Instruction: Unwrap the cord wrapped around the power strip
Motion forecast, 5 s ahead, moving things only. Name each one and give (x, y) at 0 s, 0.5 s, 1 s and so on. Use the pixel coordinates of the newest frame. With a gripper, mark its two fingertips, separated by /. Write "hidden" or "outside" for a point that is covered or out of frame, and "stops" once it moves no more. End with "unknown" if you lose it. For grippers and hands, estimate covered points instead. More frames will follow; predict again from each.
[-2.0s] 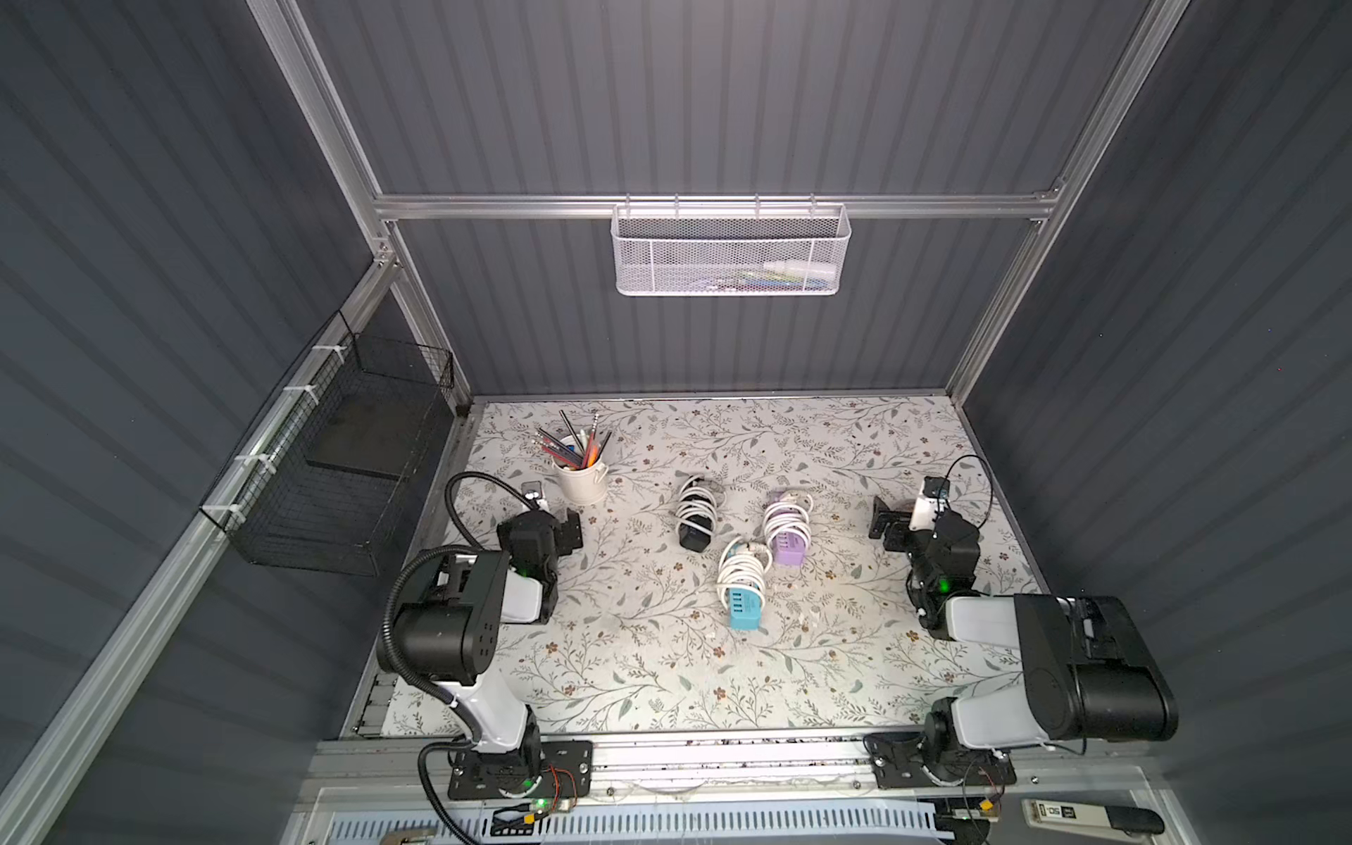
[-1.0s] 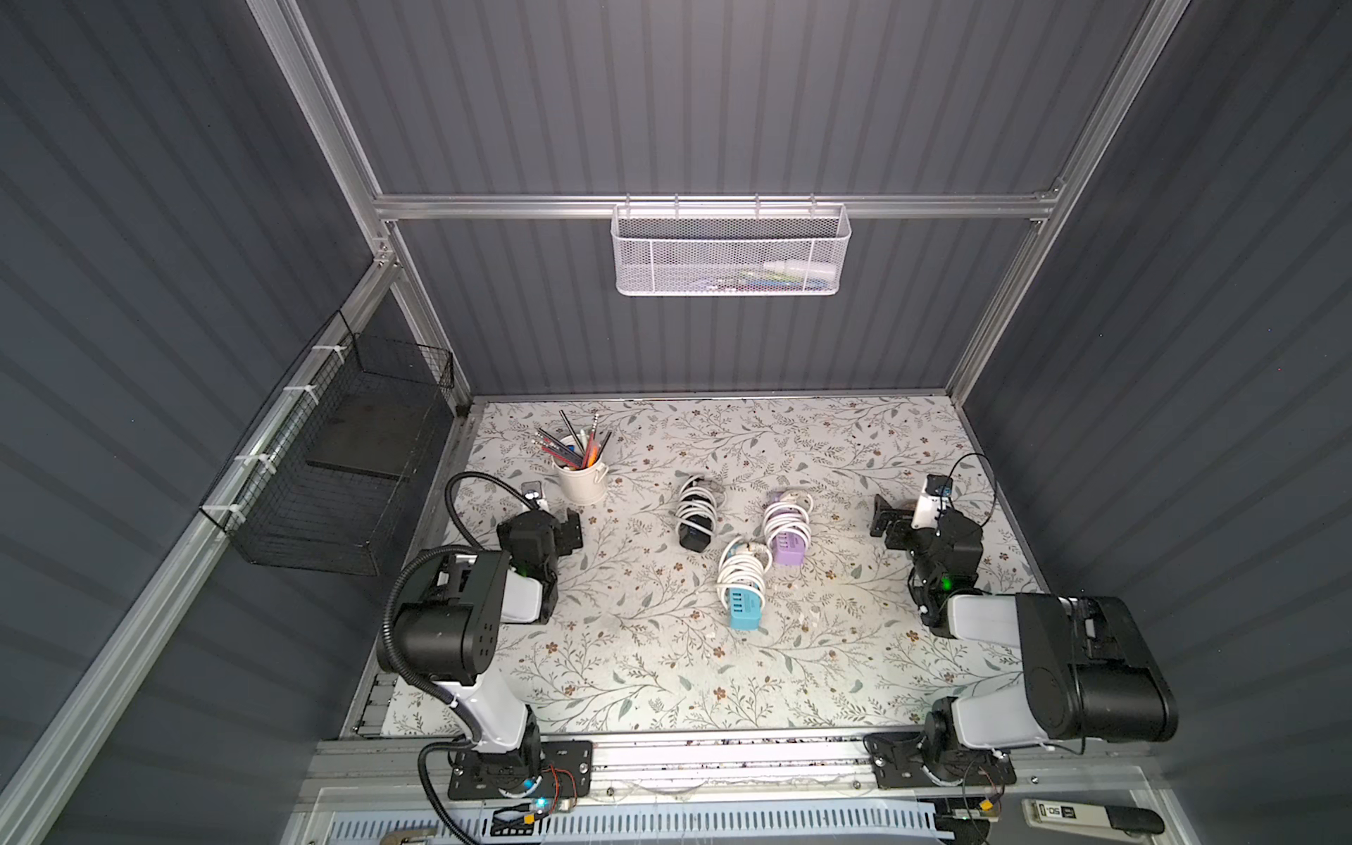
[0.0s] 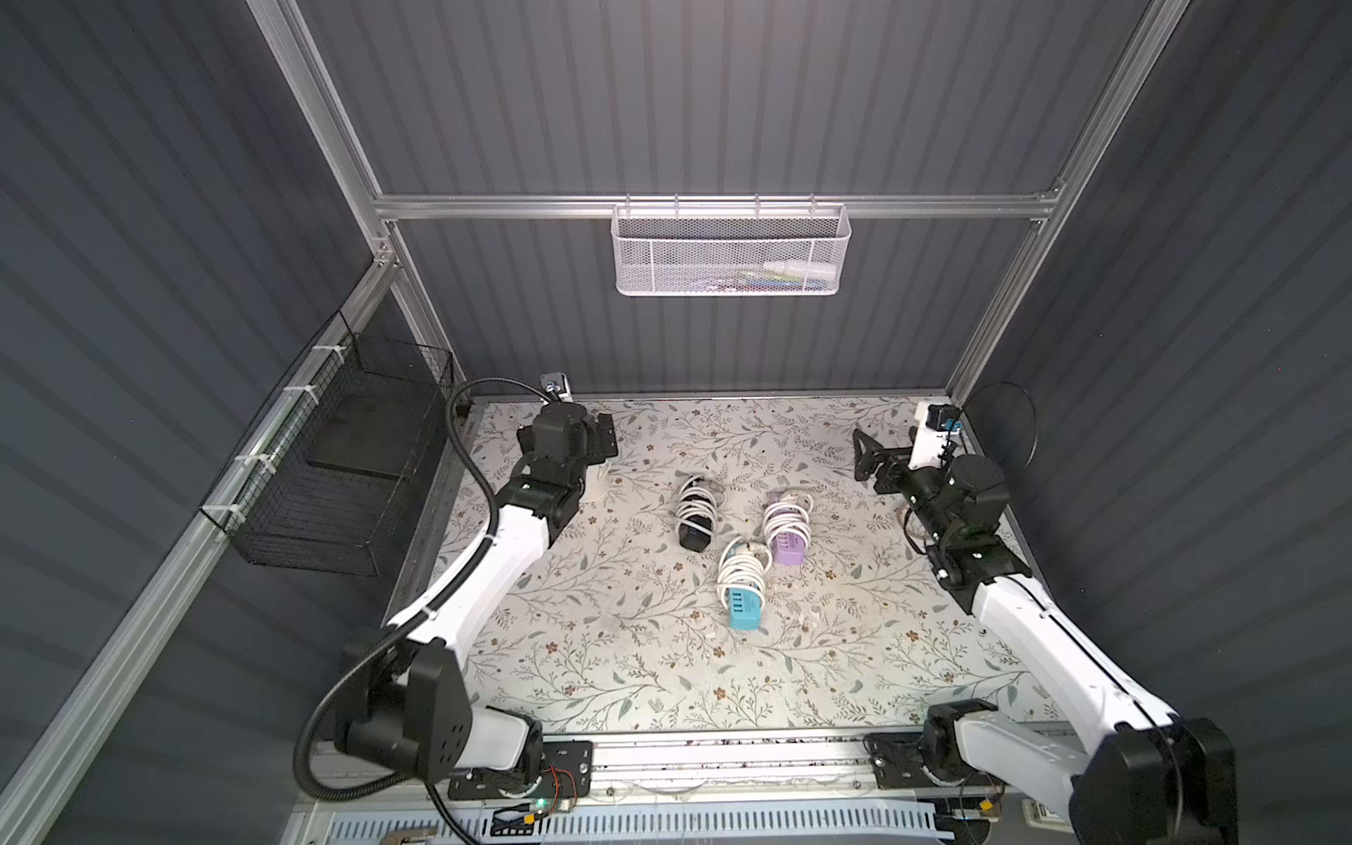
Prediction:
robot's left gripper: (540, 427)/(597, 418) (557, 446)/(614, 439) (608, 482)/(658, 478) (639, 566)/(686, 554) (676, 552)/(701, 538) (678, 551)/(701, 537) (682, 550)/(704, 536) (690, 541)/(706, 530) (690, 540)/(710, 525) (685, 549)/(704, 535) (687, 547)/(704, 534)
robot's right gripper: (857, 432)/(910, 428) (802, 387)/(861, 381) (794, 444)/(847, 434) (797, 454)/(849, 445) (795, 459)/(847, 451) stops

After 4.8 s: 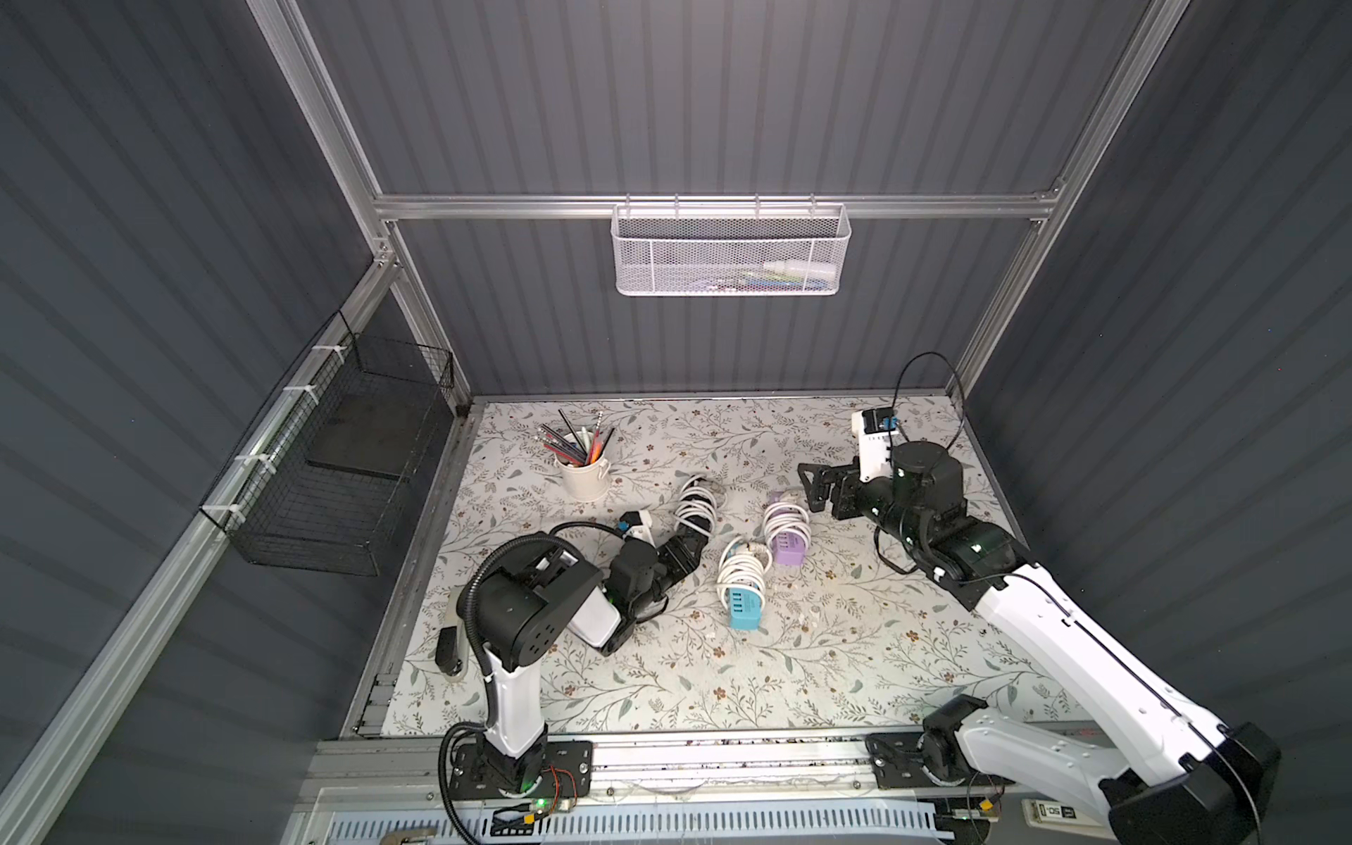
black power strip with white cord: (695, 513) (699, 511) (707, 494) (713, 458) (717, 443) stops
robot's left gripper: (686, 551)/(703, 538) (693, 537)/(704, 529) (693, 538)/(704, 532) (705, 468)/(720, 471) (683, 447)/(696, 455) (693, 453)/(705, 463) stops
robot's right gripper: (799, 465)/(850, 457) (800, 469)/(850, 461) (798, 472)/(848, 464) (790, 483)/(835, 467) (792, 486)/(835, 463) (778, 486)/(821, 460) (775, 474)/(805, 455) (766, 456)/(791, 441) (766, 451)/(782, 440) (768, 446)/(773, 442) (761, 442)/(767, 438)

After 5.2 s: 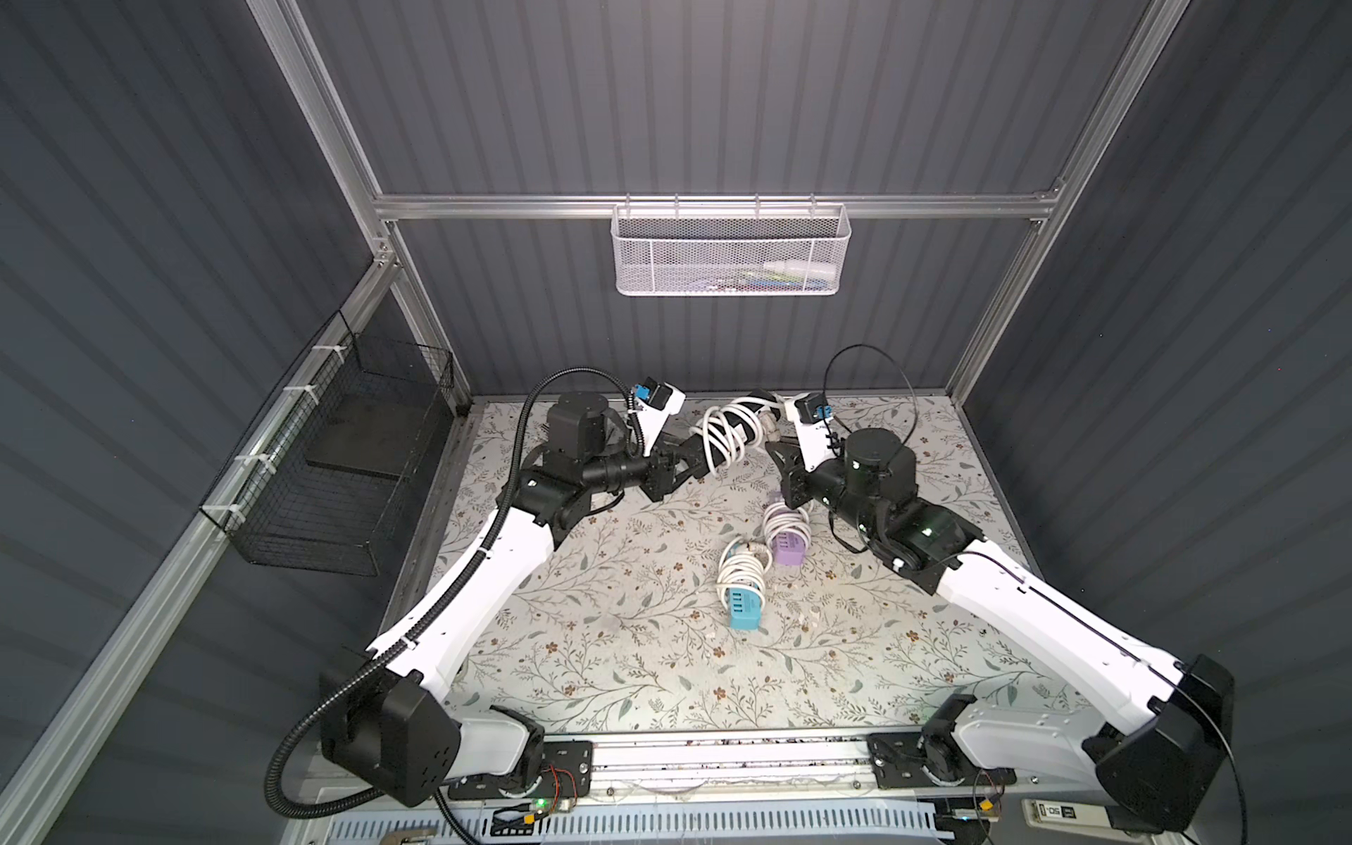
black power strip with white cord: (725, 435) (737, 433) (739, 435) (741, 438) (733, 440) (735, 442) (744, 444) (744, 450) (750, 452) (735, 444) (735, 439)
robot's right gripper: (768, 440)/(774, 437) (775, 445)/(780, 442) (780, 445)/(786, 442) (774, 450)/(779, 447) (783, 451)/(789, 448) (769, 457)/(775, 454) (784, 453)/(790, 450) (778, 461)/(784, 459) (793, 463)/(798, 460) (759, 478)/(765, 474) (790, 472)/(794, 470)

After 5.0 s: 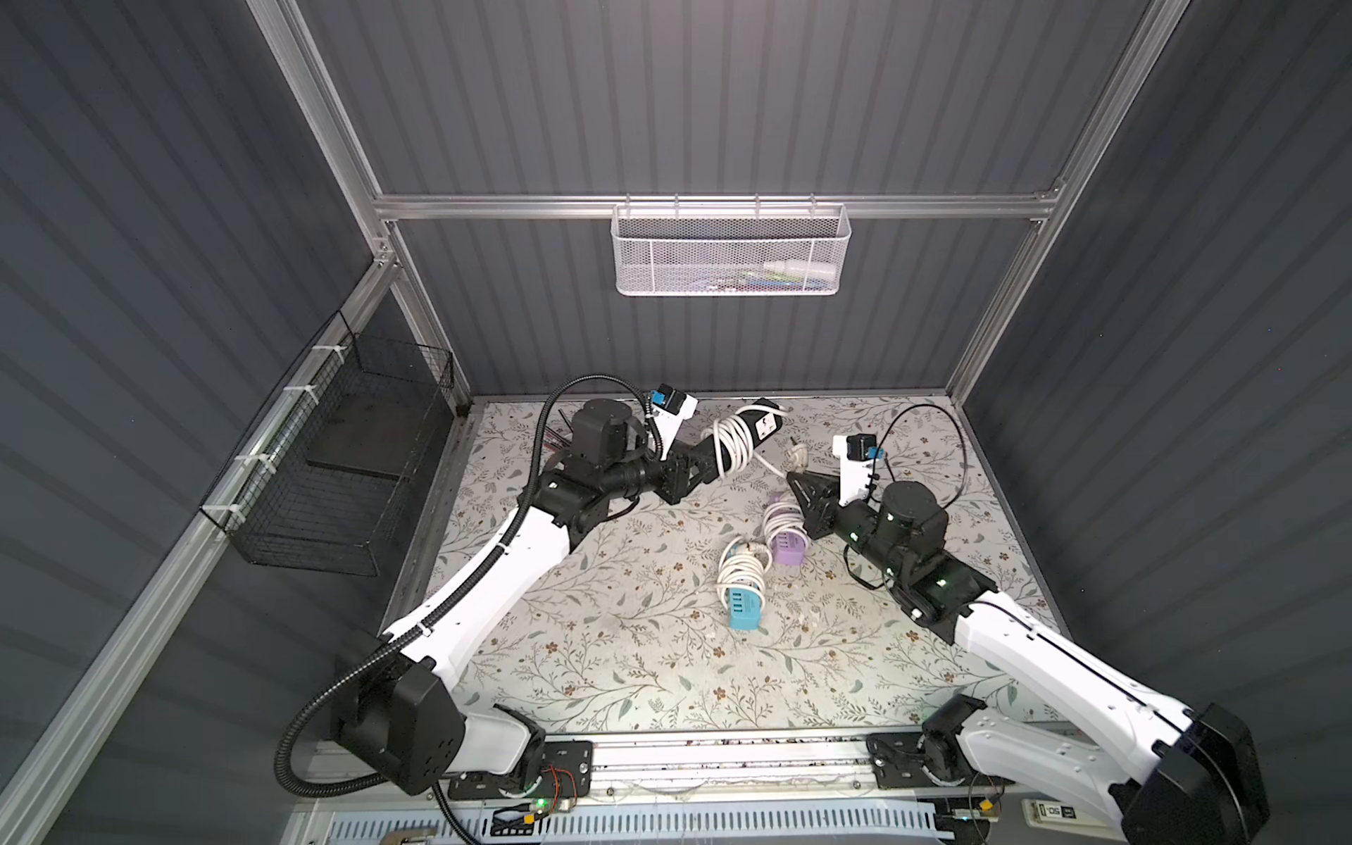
black power strip with white cord: (735, 439) (736, 438) (752, 454) (718, 435) (744, 442) (759, 466) (750, 454) (735, 433) (719, 412) (725, 412) (735, 418)
robot's left gripper: (703, 452)/(716, 460) (706, 452)/(718, 460) (719, 467)/(731, 475) (695, 452)/(708, 459) (717, 456)/(728, 465) (736, 478)/(746, 486) (715, 474)/(727, 481) (676, 428)/(692, 435) (684, 429)/(700, 437) (700, 424)/(714, 432) (706, 430)/(720, 438)
robot's right gripper: (790, 472)/(794, 470) (790, 441)/(793, 441) (821, 369)/(824, 368) (842, 467)/(845, 466) (809, 468)/(813, 469) (853, 356)/(857, 356) (956, 385)/(961, 386) (914, 519)/(918, 522) (885, 561)/(888, 565) (873, 564)/(884, 581) (838, 497)/(871, 514)

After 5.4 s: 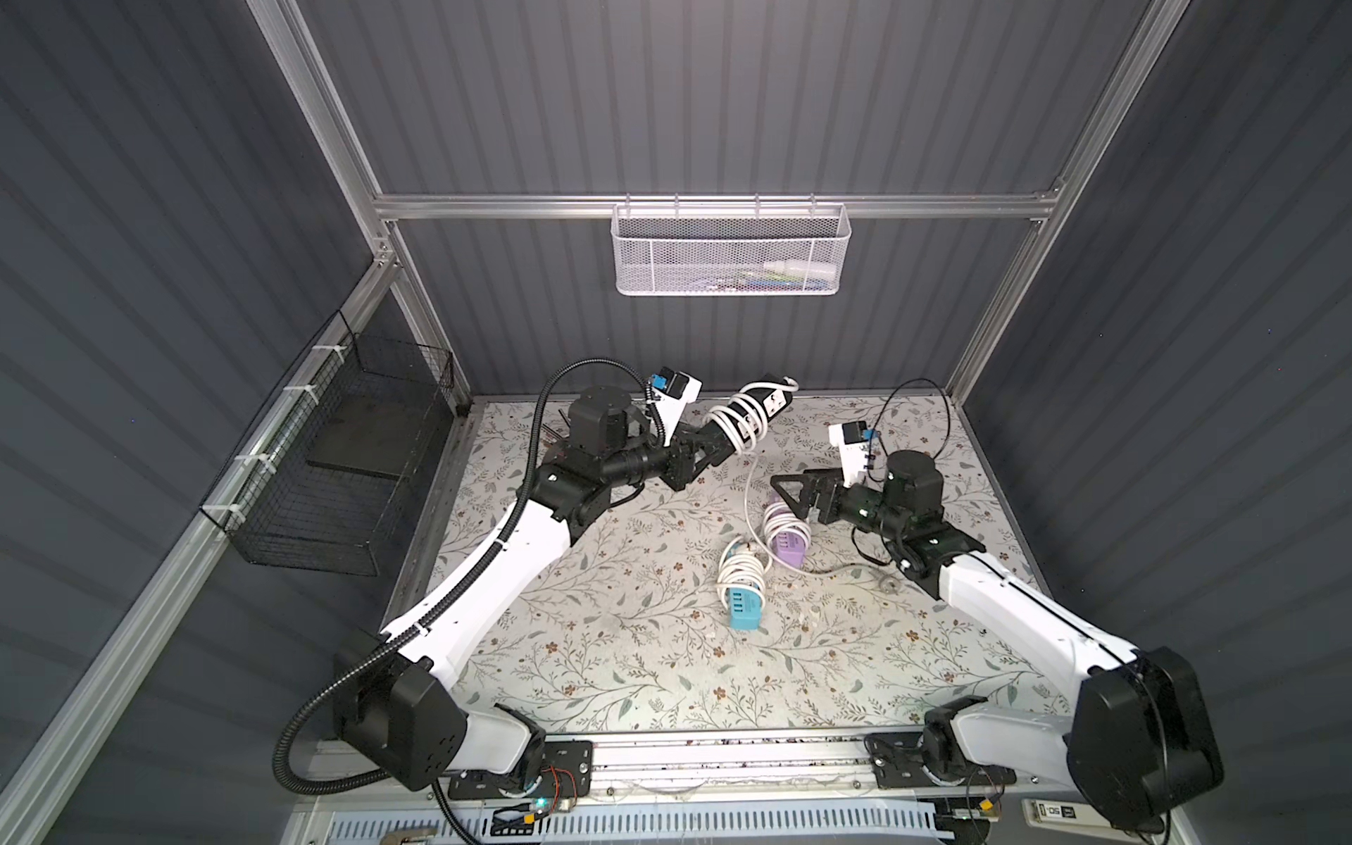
black power strip with white cord: (744, 423) (748, 424) (750, 422) (748, 419) (749, 412) (748, 412) (744, 414) (741, 417) (750, 431) (771, 455) (746, 444)
robot's left gripper: (714, 436)/(726, 445) (720, 439)/(731, 447) (720, 437)/(732, 446) (720, 434)/(731, 443) (723, 425)/(734, 434) (725, 429)/(736, 437) (736, 448)/(746, 455) (715, 437)/(728, 444) (725, 431)/(736, 439) (754, 464)/(763, 472) (720, 456)/(733, 461)
robot's right gripper: (773, 479)/(802, 471) (743, 470)/(766, 448) (742, 456)/(751, 446) (738, 464)/(753, 446) (726, 464)/(727, 463) (764, 442)/(765, 441) (813, 372)/(814, 371) (854, 436)/(855, 435) (826, 500)/(827, 500) (852, 401)/(853, 401) (935, 391)/(936, 392)

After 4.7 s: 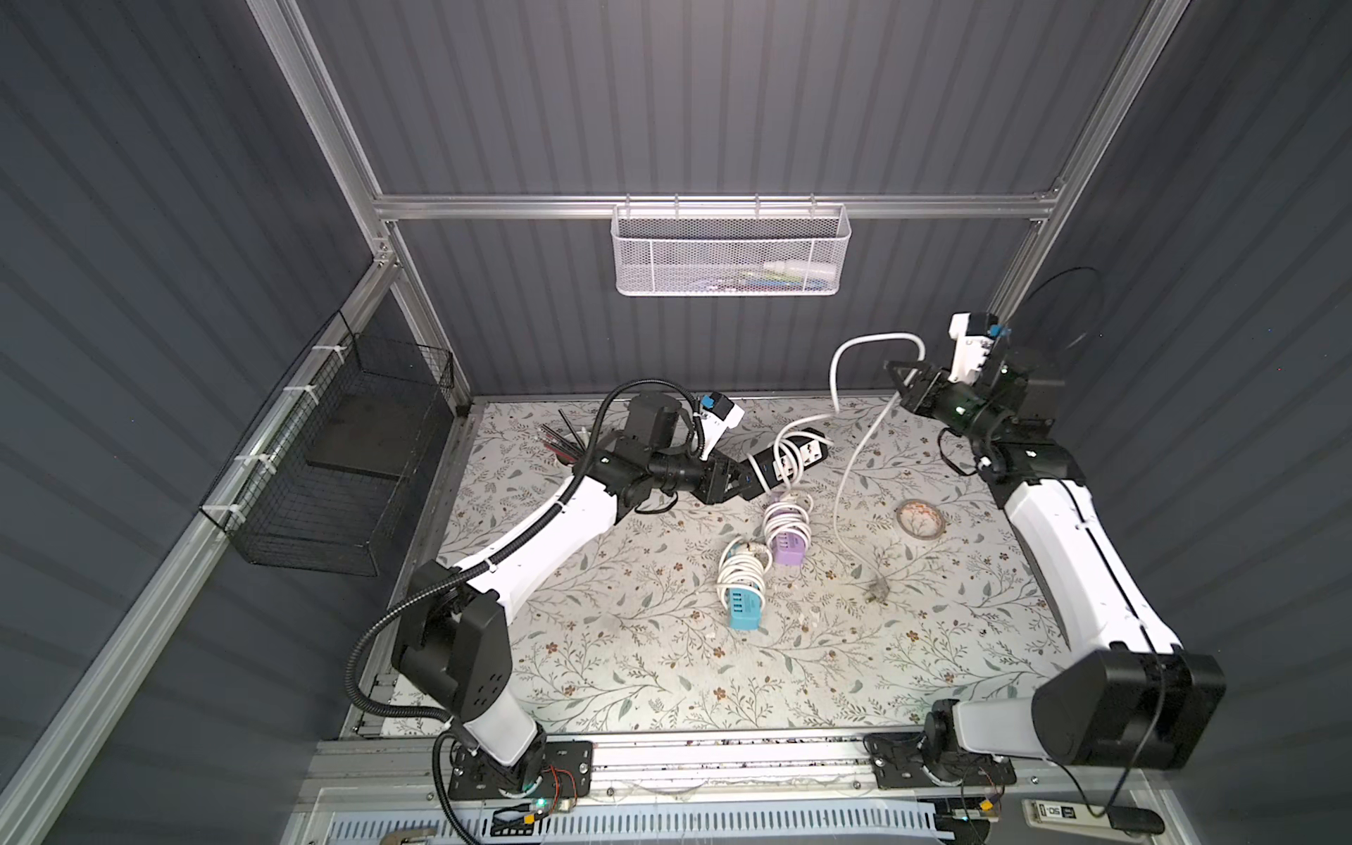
black power strip with white cord: (780, 465) (754, 439) (773, 429) (746, 414) (718, 399) (691, 384) (693, 398) (700, 392) (725, 405) (755, 425) (760, 414)
robot's left gripper: (749, 473)/(759, 479) (701, 437)/(714, 442) (742, 440)/(752, 448) (763, 485)/(772, 491) (723, 469)/(736, 474) (670, 404)/(686, 408) (671, 417)/(687, 421) (675, 411)/(691, 416) (702, 423)/(715, 429) (727, 440)/(739, 447) (730, 427)/(743, 434)
robot's right gripper: (889, 366)/(890, 367) (929, 439)/(930, 440) (890, 472)/(891, 473) (923, 376)/(924, 377) (988, 396)/(989, 397) (979, 502)/(980, 504) (952, 561)/(952, 562) (941, 577)/(942, 581) (947, 542)/(961, 577) (884, 481)/(909, 501) (809, 458)/(825, 447)

